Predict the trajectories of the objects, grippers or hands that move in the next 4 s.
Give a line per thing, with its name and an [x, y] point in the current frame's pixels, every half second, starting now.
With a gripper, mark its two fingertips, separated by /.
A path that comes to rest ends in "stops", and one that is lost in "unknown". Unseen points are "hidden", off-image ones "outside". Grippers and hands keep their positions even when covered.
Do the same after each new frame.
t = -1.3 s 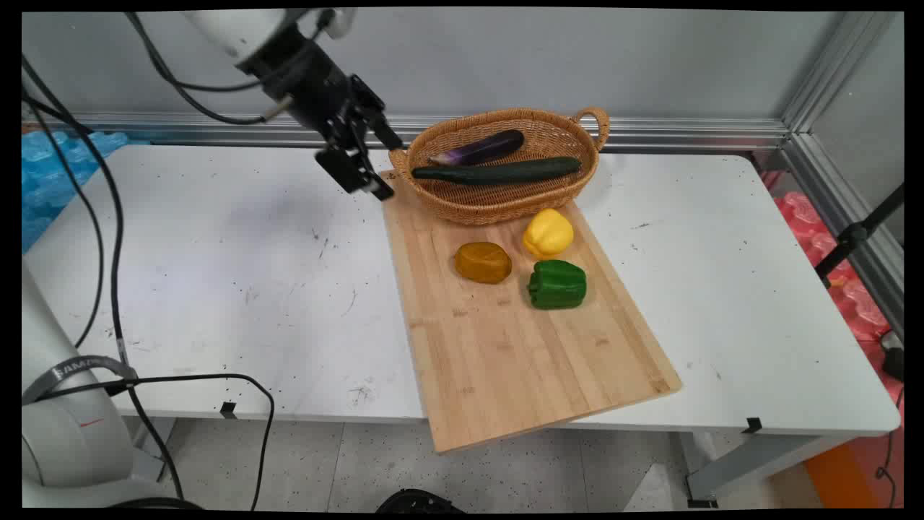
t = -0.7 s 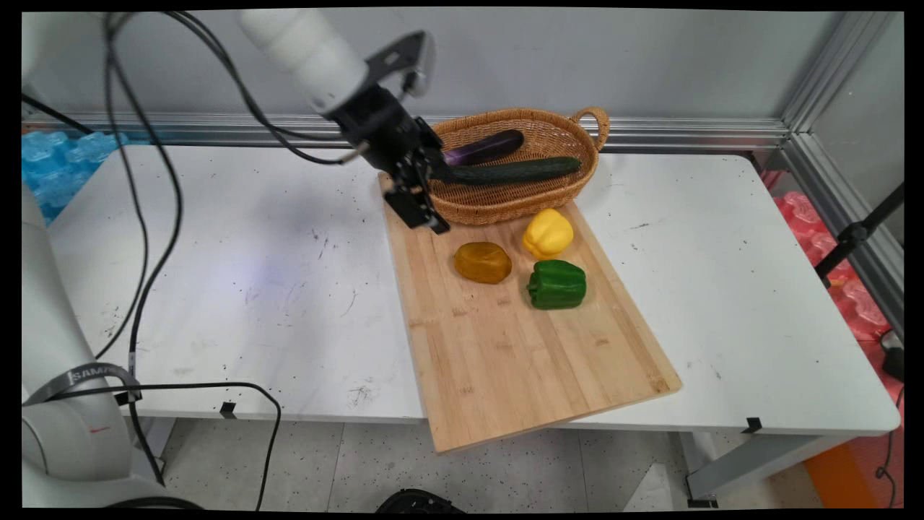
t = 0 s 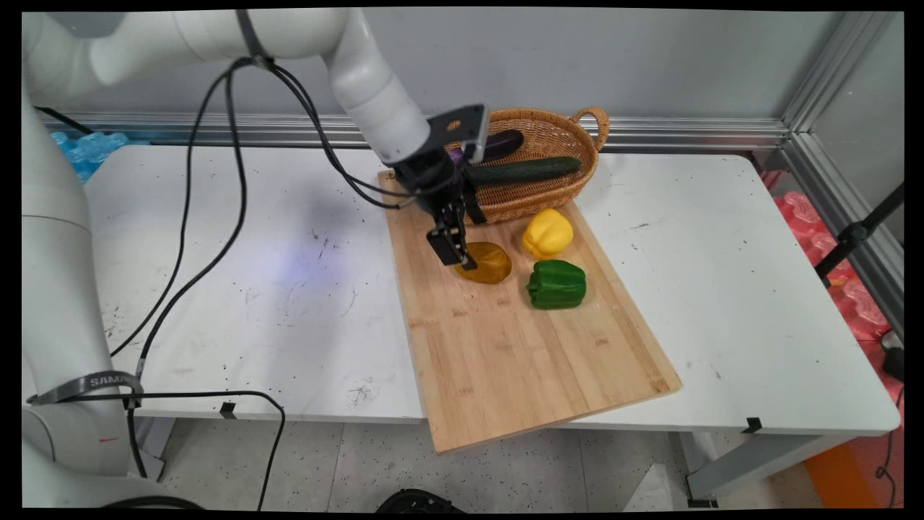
orange-brown potato: [484, 261] [484, 261] [485, 260] [476, 228] [469, 177] [481, 127] [500, 107] [516, 113] [524, 123]
robot gripper: [472, 269]/[481, 222] [479, 280]/[487, 239] [483, 277]/[488, 244] [474, 246]/[480, 214] [473, 195]/[473, 164] [489, 142]/[480, 117] [511, 119]/[496, 101] [528, 124]/[512, 108] [537, 133]/[520, 117]

